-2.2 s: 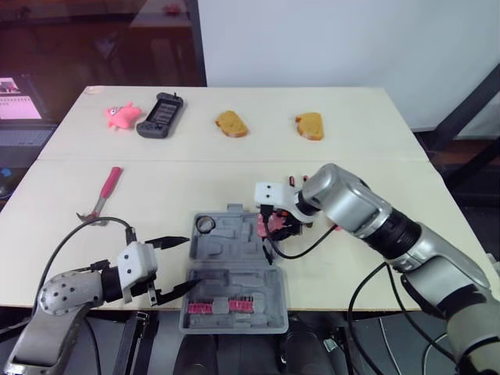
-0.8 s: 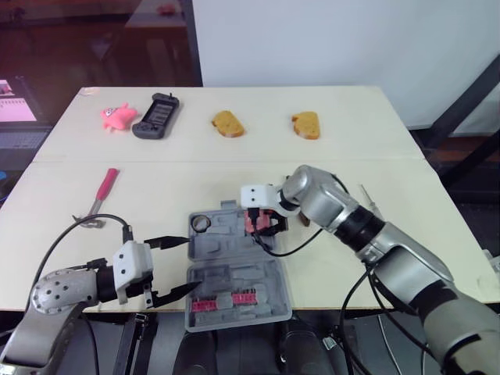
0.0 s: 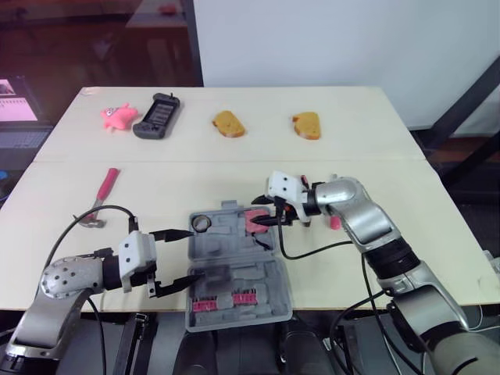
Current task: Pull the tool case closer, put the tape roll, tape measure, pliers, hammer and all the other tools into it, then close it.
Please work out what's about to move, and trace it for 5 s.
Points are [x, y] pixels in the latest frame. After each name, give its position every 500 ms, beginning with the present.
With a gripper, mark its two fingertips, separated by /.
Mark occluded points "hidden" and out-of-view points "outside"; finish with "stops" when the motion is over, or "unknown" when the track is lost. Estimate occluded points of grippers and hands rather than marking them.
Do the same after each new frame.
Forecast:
pink and black pliers: [299, 201] [299, 201] [299, 201] [299, 201] [299, 201] [299, 201] [299, 201] [299, 201] [299, 201] [299, 201] [284, 191]
left gripper: [195, 234]/[205, 274] [192, 232]/[203, 272] [190, 230]/[200, 270] [188, 234]/[199, 273] [138, 243]/[153, 276] [119, 241]/[135, 272] [148, 223]/[161, 257] [177, 205]/[186, 241] [188, 204]/[198, 241] [195, 207]/[205, 244] [183, 212]/[196, 248]
right gripper: [251, 203]/[250, 220] [259, 216]/[259, 222] [260, 216]/[260, 222] [260, 222]/[260, 227] [319, 225]/[312, 246] [353, 226]/[340, 254] [348, 222]/[329, 244] [343, 218]/[319, 235] [326, 211]/[308, 223] [305, 204]/[297, 210] [297, 195]/[291, 202]

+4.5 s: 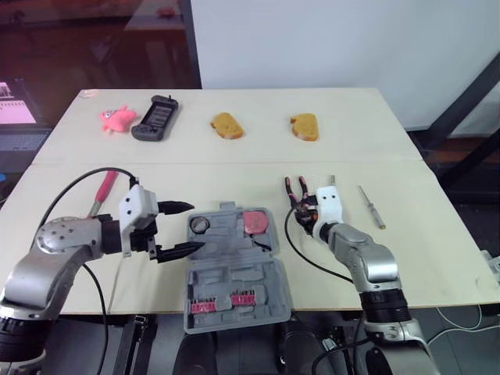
pink and black pliers: [299, 201] [284, 191] [260, 203] [230, 239] [225, 242] [222, 245] stops
left gripper: [195, 207]/[205, 244] [183, 212]/[196, 248] [167, 224]/[181, 258] [146, 242]/[164, 275] [143, 245]/[161, 277] [141, 246]/[160, 278] [141, 247]/[160, 279] [141, 247]/[160, 279] [145, 248]/[163, 280] [142, 247]/[160, 278] [138, 246]/[157, 275]
right gripper: [305, 204]/[297, 210] [297, 195]/[291, 202] [278, 203]/[275, 212] [249, 231]/[250, 241] [243, 235]/[243, 245] [238, 237]/[238, 248] [237, 237]/[237, 250] [232, 233]/[232, 248] [213, 218]/[214, 224] [213, 223]/[214, 228] [221, 233]/[221, 237]

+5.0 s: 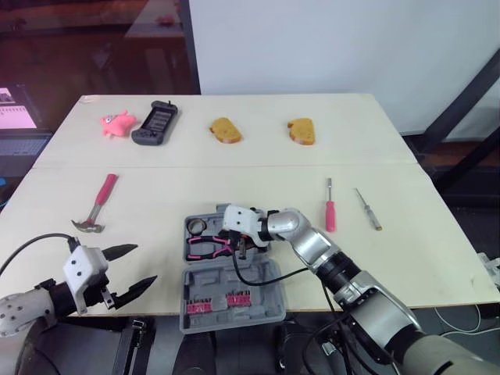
grey tool case: [232, 269] [232, 269] [232, 269] [232, 269] [234, 268] [234, 259] [233, 243] stops
pink tape measure: hidden hidden [252, 223] [252, 223] [255, 224] [257, 218] [256, 205] stops
pink and black pliers: [222, 247] [222, 247] [222, 247] [222, 247] [225, 246] [226, 238] [224, 223] stops
left gripper: [138, 246]/[157, 276] [141, 249]/[150, 268] [151, 259]/[153, 267] [173, 267]/[174, 270] [189, 263]/[190, 265] [196, 251]/[196, 254] [197, 235]/[196, 237] [197, 234]/[196, 236] [197, 234]/[196, 236] [135, 237]/[148, 251] [82, 236]/[105, 257]
right gripper: [218, 234]/[219, 237] [258, 229]/[258, 232] [288, 237]/[287, 239] [286, 253]/[285, 256] [275, 256]/[275, 258] [270, 250]/[270, 252] [268, 237]/[268, 238] [268, 236]/[268, 237] [268, 235]/[268, 237] [323, 233]/[315, 251] [381, 230]/[363, 255]

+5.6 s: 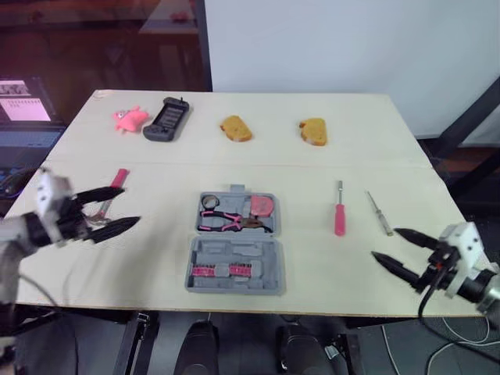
clear tester screwdriver: [373, 209] [373, 209] [373, 209] [373, 209] [373, 209] [357, 215] [335, 232] [322, 261] [318, 259] stops
left gripper: [125, 190]/[141, 218] [203, 185]/[208, 216] [204, 188]/[212, 220] [181, 196]/[194, 228] [162, 201]/[180, 233] [168, 201]/[183, 233] [174, 202]/[187, 234] [175, 202]/[187, 235] [177, 202]/[190, 234] [173, 215]/[188, 251] [171, 219]/[187, 255]
right gripper: [393, 229]/[370, 252] [391, 225]/[360, 245] [397, 203]/[362, 218] [386, 202]/[359, 211] [373, 204]/[361, 207] [356, 209]/[348, 212] [334, 226]/[328, 230] [320, 255]/[314, 259] [331, 234]/[309, 241] [308, 232]/[327, 259] [306, 240]/[325, 259]

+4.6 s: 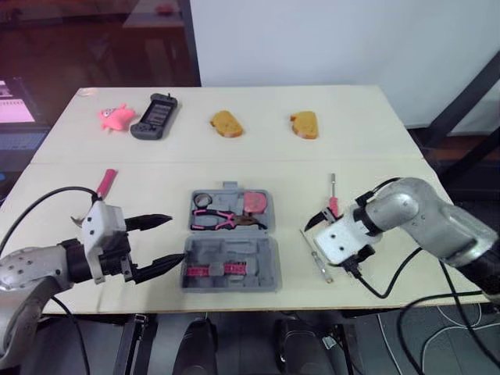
clear tester screwdriver: [318, 259] [318, 259] [317, 259] [316, 254] [316, 245] [315, 245] [314, 244] [309, 240] [300, 240] [302, 246] [307, 241]
right gripper: [304, 231]/[331, 262] [306, 242]/[324, 258] [308, 251]/[317, 254] [311, 248]/[316, 248] [309, 238]/[320, 240] [303, 237]/[323, 241] [303, 240]/[320, 242] [305, 241]/[311, 242] [299, 237]/[300, 242] [303, 242]/[297, 247] [309, 228]/[297, 236]

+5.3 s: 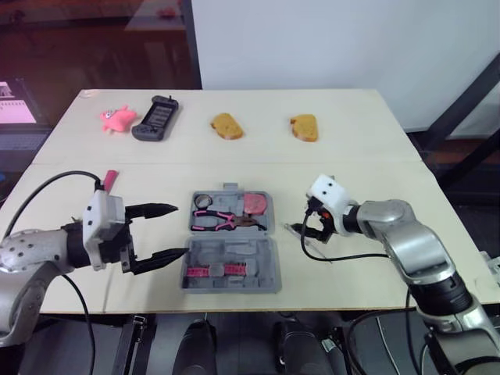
clear tester screwdriver: [307, 241] [307, 241] [307, 241] [307, 236] [286, 227] [244, 229] [225, 239] [220, 242] stops
left gripper: [178, 209]/[190, 249] [179, 208]/[190, 248] [181, 207]/[191, 246] [175, 210]/[185, 248] [154, 223]/[167, 259] [136, 238]/[153, 272] [133, 241]/[151, 275] [132, 241]/[150, 275] [131, 243]/[149, 277] [130, 244]/[149, 277] [130, 239]/[149, 273]
right gripper: [311, 213]/[291, 226] [309, 223]/[295, 233] [308, 233]/[299, 240] [307, 234]/[302, 239] [284, 224]/[281, 230] [241, 226]/[241, 232] [224, 235]/[224, 242] [217, 237]/[216, 246] [213, 237]/[211, 248] [211, 233]/[208, 248] [209, 219]/[207, 233]

